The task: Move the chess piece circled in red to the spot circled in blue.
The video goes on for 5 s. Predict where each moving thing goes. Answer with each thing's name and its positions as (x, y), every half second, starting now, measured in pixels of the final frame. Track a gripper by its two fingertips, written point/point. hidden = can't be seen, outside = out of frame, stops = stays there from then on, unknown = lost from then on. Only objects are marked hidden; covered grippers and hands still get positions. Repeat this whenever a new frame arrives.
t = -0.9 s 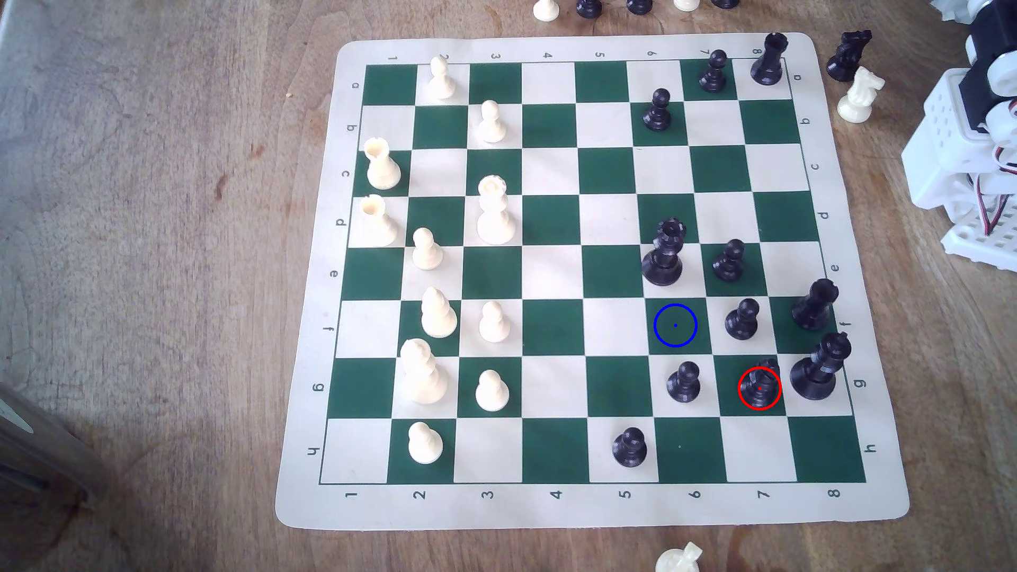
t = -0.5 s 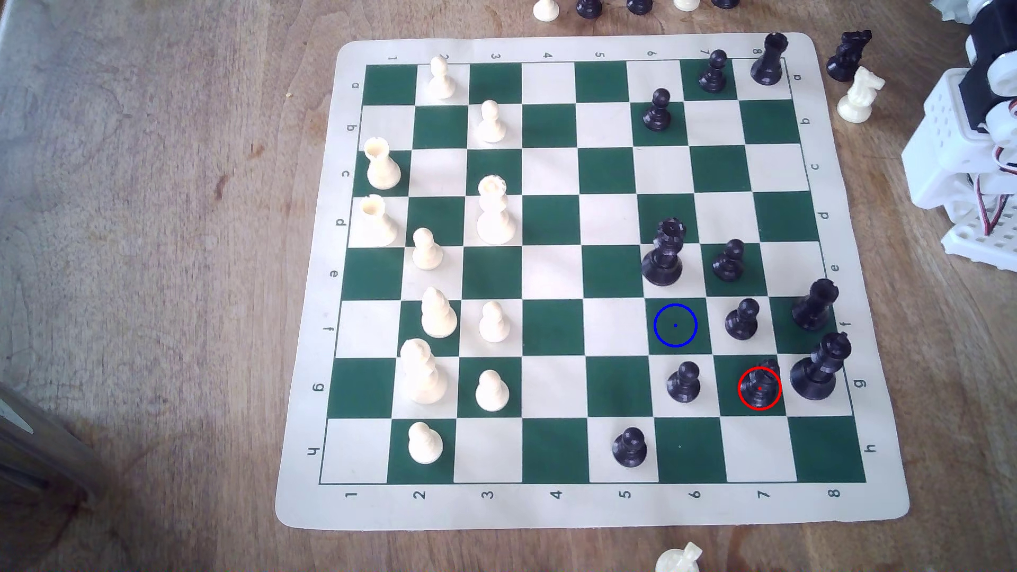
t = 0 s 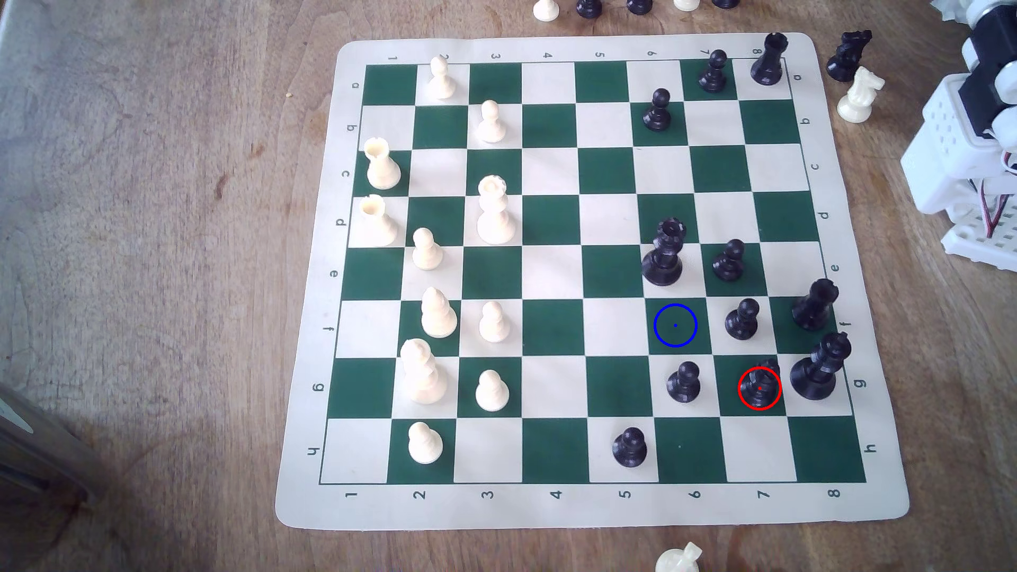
black chess bishop: (761, 383) (761, 383) (761, 383) (761, 382) (760, 381) (760, 380) (747, 360) (727, 331) (704, 308) (690, 315) (682, 315)
gripper: outside (751, 67)/(751, 68) (762, 318)/(773, 330) (774, 352)/(793, 374) (760, 365)/(777, 385) (741, 362)/(755, 379) (756, 351)/(765, 362) (706, 304)/(714, 315) (695, 303)/(703, 313) (678, 299)/(686, 308) (668, 295)/(676, 305)

